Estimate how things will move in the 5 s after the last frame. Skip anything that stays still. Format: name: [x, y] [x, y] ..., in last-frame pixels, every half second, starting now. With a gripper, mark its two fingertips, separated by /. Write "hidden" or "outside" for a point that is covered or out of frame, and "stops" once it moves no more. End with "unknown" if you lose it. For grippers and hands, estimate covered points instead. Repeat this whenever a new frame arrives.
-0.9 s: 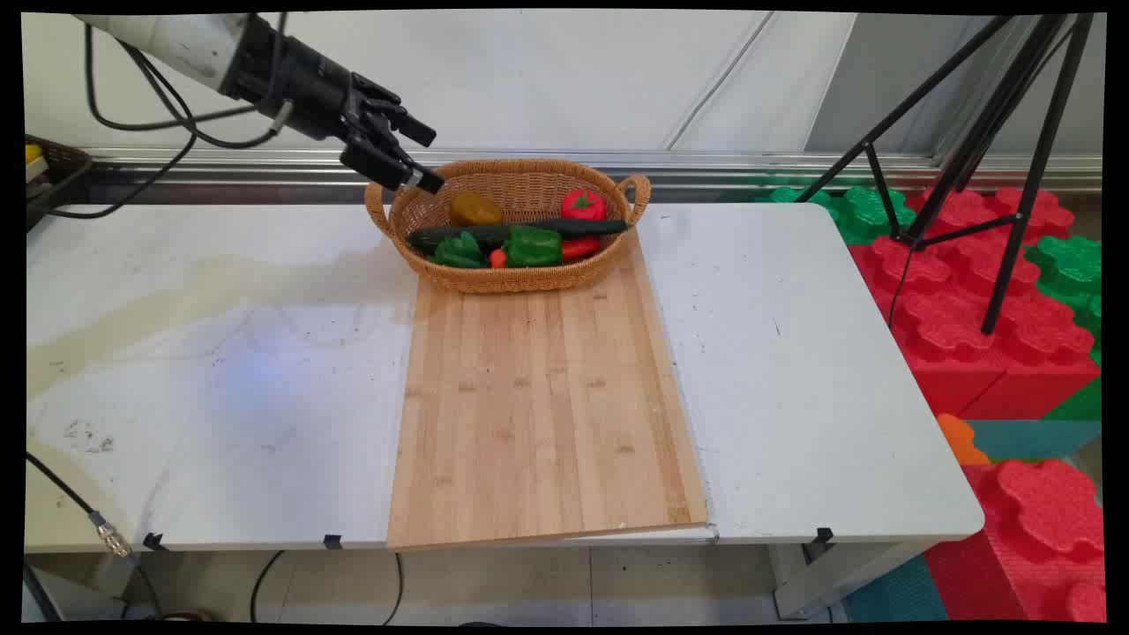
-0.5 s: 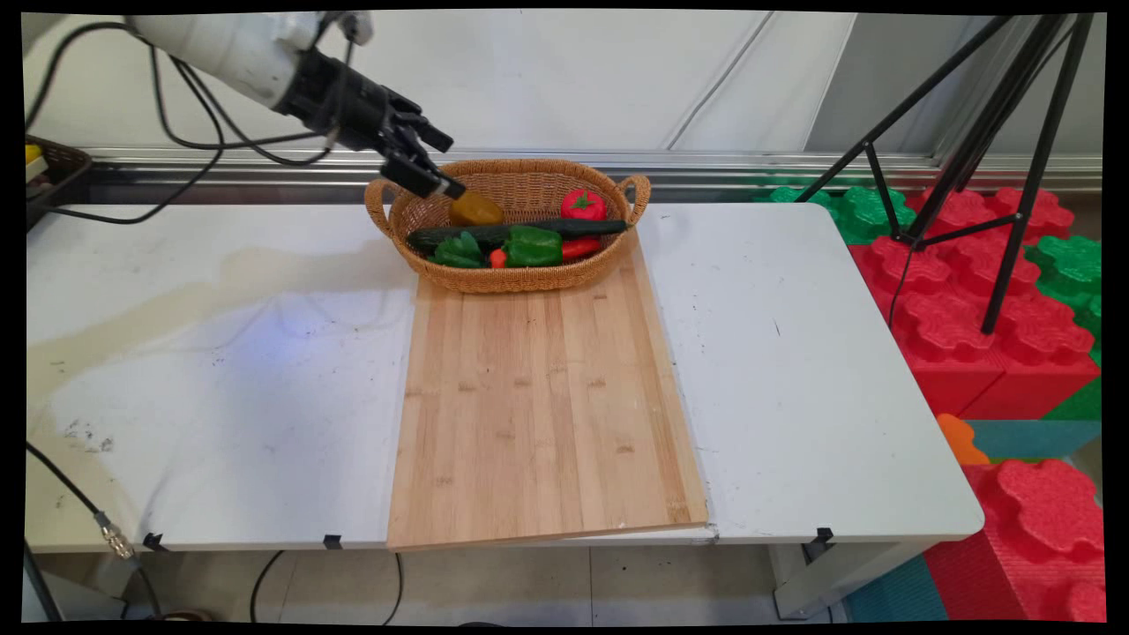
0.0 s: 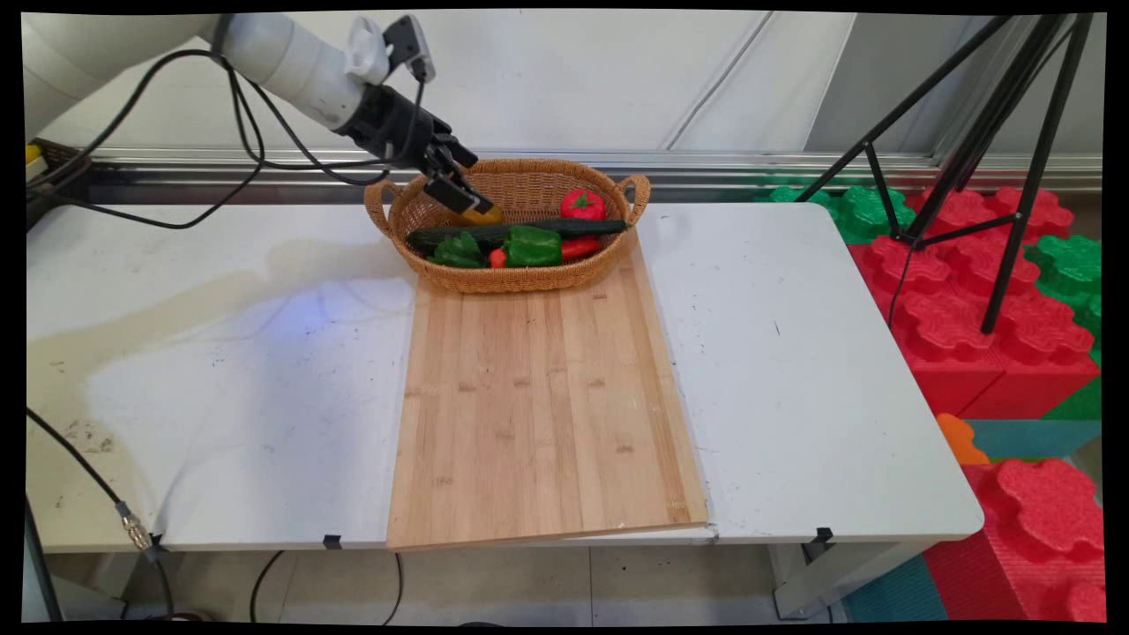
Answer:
dark green cucumber: [515, 233] [515, 233] [515, 233] [515, 233] [515, 233] [517, 230] [519, 223] [517, 207] [512, 178] [513, 190] [518, 230]
black robot gripper: [487, 208]/[475, 161] [491, 222]/[484, 172] [495, 236]/[494, 184] [496, 250]/[504, 194] [493, 261]/[513, 205] [496, 253]/[514, 218] [499, 239]/[512, 218] [501, 219]/[512, 199] [500, 190]/[507, 169] [504, 203]/[509, 181] [513, 244]/[515, 221]

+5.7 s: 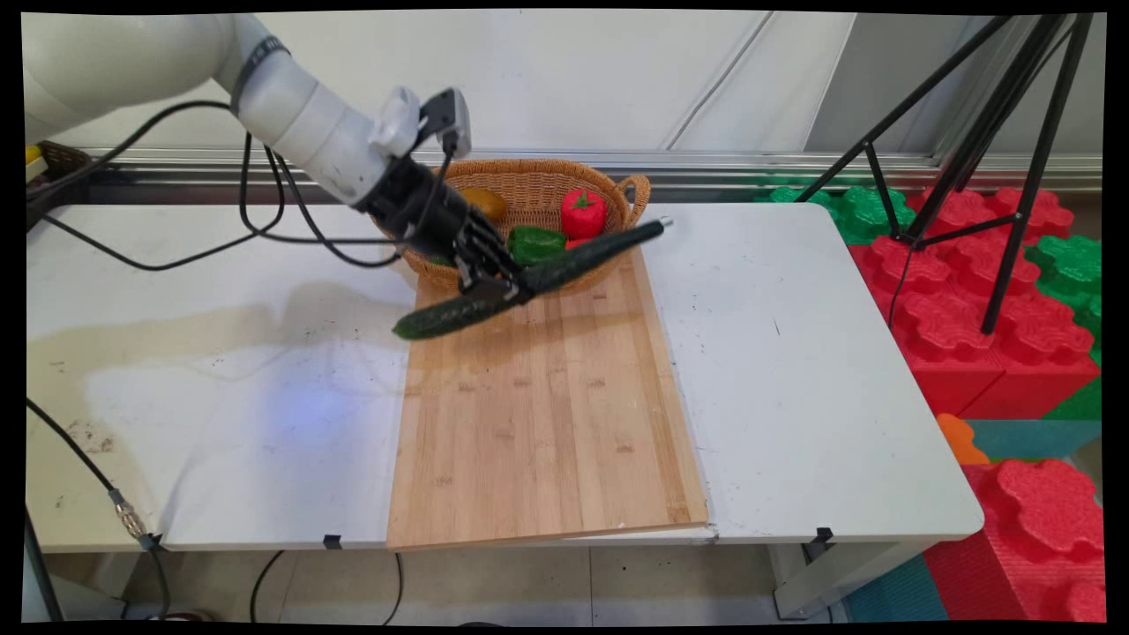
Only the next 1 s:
dark green cucumber: [526, 284] [517, 331] [512, 360]
black robot gripper: [524, 298]/[524, 275] [516, 344]/[516, 321] [512, 372]/[512, 349]

